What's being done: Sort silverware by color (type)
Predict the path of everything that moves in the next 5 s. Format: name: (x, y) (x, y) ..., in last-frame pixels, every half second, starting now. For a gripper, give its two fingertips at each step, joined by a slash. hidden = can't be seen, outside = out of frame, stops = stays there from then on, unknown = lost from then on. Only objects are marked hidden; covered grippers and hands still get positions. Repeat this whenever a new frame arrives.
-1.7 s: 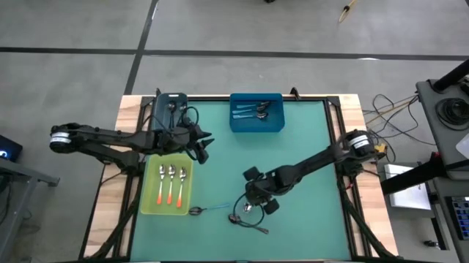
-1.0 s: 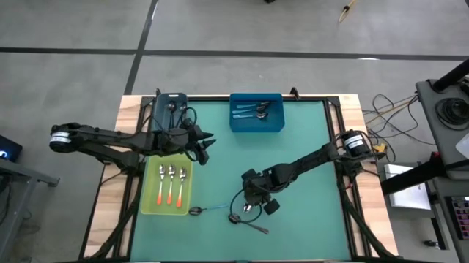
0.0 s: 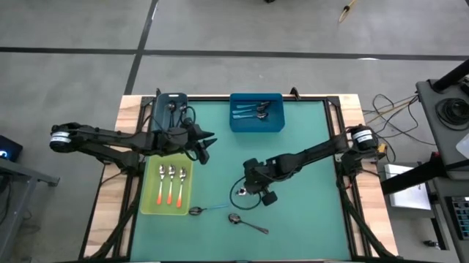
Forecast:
orange-handled spoon: (254, 184) (249, 164) (245, 152) (243, 145) (240, 143) (237, 142) (236, 141) (234, 140) (220, 146) (201, 169) (190, 175)
robot's left gripper: (214, 135)/(216, 139) (217, 134)/(219, 138) (229, 140)/(230, 144) (238, 142)/(239, 147) (240, 142)/(241, 146) (240, 143)/(240, 143) (240, 143)/(240, 143) (238, 142)/(238, 142) (221, 149)/(221, 149) (200, 177)/(200, 177) (179, 189)/(179, 189)
robot's right gripper: (250, 187)/(250, 187) (242, 171)/(241, 171) (238, 146)/(238, 146) (239, 139)/(240, 139) (236, 139)/(236, 139) (237, 138)/(237, 138) (236, 139)/(237, 138) (238, 140)/(242, 134) (248, 132)/(253, 127) (262, 123)/(265, 120) (259, 126)/(262, 123)

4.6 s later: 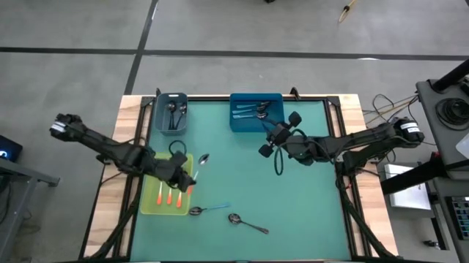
orange-handled spoon: (197, 174) (188, 175) (179, 176) (170, 178) (170, 178) (174, 180) (177, 182) stops
robot's left gripper: (196, 182)/(196, 182) (176, 188)/(176, 188) (172, 186)/(172, 186) (173, 187)/(173, 187) (173, 187)/(173, 187) (172, 188)/(173, 188) (172, 190)/(173, 190) (185, 177)/(185, 177) (195, 179)/(195, 179) (207, 192)/(207, 192) (212, 196)/(213, 198)
robot's right gripper: (262, 123)/(265, 120) (259, 126)/(262, 123) (259, 126)/(262, 123) (259, 126)/(261, 123) (259, 126)/(261, 123) (259, 126)/(261, 123) (259, 126)/(261, 123) (250, 137)/(251, 134) (247, 142)/(248, 139) stops

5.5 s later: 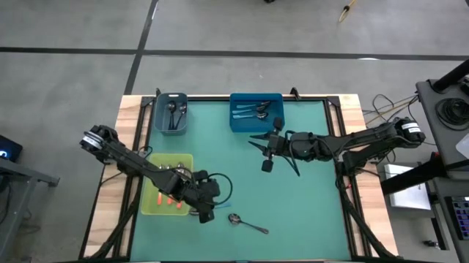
blue-handled spoon: (208, 209) (208, 209) (208, 209) (208, 209) (208, 209) (209, 205) (216, 180) (215, 148) (219, 133) (231, 128) (244, 123)
robot's left gripper: (217, 195)/(218, 203) (216, 204)/(217, 212) (211, 203)/(212, 210) (211, 204)/(214, 211) (213, 206)/(213, 207) (215, 203)/(215, 203) (219, 180)/(219, 180) (223, 145)/(223, 145) (212, 114)/(212, 114) (240, 120)/(240, 120) (247, 121)/(247, 121)
robot's right gripper: (249, 141)/(250, 137) (249, 141)/(250, 137) (249, 141)/(250, 138) (249, 141)/(250, 138) (249, 142)/(250, 138) (249, 142)/(250, 138) (257, 141)/(258, 138) (259, 141)/(260, 138) (259, 142)/(260, 138) (260, 136)/(261, 132) (261, 124)/(263, 121)

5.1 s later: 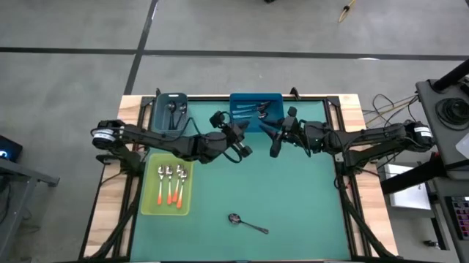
blue-handled spoon: (246, 122) (252, 125) (256, 126) (257, 126) (259, 129) (260, 134) stops
robot's left gripper: (248, 122)/(248, 122) (253, 125)/(253, 125) (256, 126)/(256, 126) (257, 127)/(257, 127) (256, 127)/(258, 128) (265, 141)/(266, 145) (267, 131)/(269, 141) (269, 134)/(271, 142) (270, 135)/(270, 140) (270, 137)/(270, 137) (267, 134)/(267, 134)
robot's right gripper: (260, 125)/(262, 121) (257, 125)/(260, 119) (255, 124)/(258, 118) (256, 121)/(256, 120) (257, 123)/(257, 122) (265, 137)/(265, 137) (265, 138)/(265, 137) (264, 138)/(264, 138) (264, 138)/(264, 138) (263, 139)/(263, 138) (264, 137)/(265, 133)

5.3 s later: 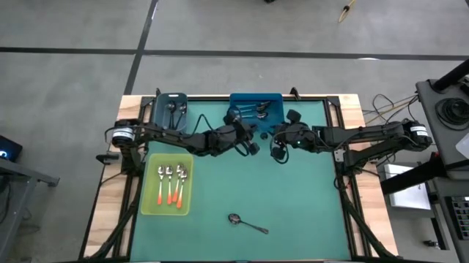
blue-handled spoon: (263, 132) (262, 127) (263, 127) (263, 126) (259, 122) (256, 118) (251, 111) (251, 112) (250, 118) (251, 119) (252, 124)
robot's left gripper: (260, 124)/(260, 124) (258, 118)/(258, 118) (260, 119)/(260, 119) (260, 119)/(260, 119) (260, 120)/(262, 123) (244, 112)/(250, 120) (210, 100)/(218, 109) (197, 99)/(204, 107) stops
robot's right gripper: (268, 131)/(270, 128) (265, 130)/(266, 126) (265, 129)/(267, 125) (265, 126)/(265, 126) (266, 127)/(266, 127) (265, 122)/(265, 122) (251, 114)/(251, 114) (254, 114)/(254, 114) (251, 118)/(251, 118) (251, 118)/(251, 118) (250, 117)/(250, 113)

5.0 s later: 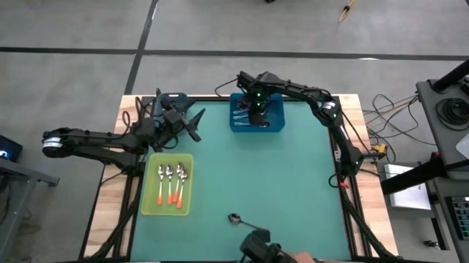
dark metal spoon: (248, 224) (248, 224) (248, 224) (248, 224) (248, 224) (248, 224) (248, 224) (248, 224) (246, 226) (235, 227) (232, 226)
robot's left gripper: (197, 100)/(204, 108) (201, 109)/(208, 116) (208, 126)/(213, 135) (219, 146)/(222, 156) (228, 179)/(229, 187) (229, 208)/(229, 209) (231, 224)/(231, 224) (233, 228)/(233, 228) (234, 222)/(234, 222) (238, 204)/(238, 204) (231, 217)/(231, 217)
robot's right gripper: (250, 117)/(250, 113) (250, 114)/(250, 111) (250, 126)/(250, 123) (255, 154)/(255, 151) (260, 187)/(260, 183) (264, 203)/(264, 198) (260, 221)/(260, 217) (258, 227)/(257, 222) (257, 227)/(256, 223) (256, 225)/(256, 221) (259, 221)/(259, 217)

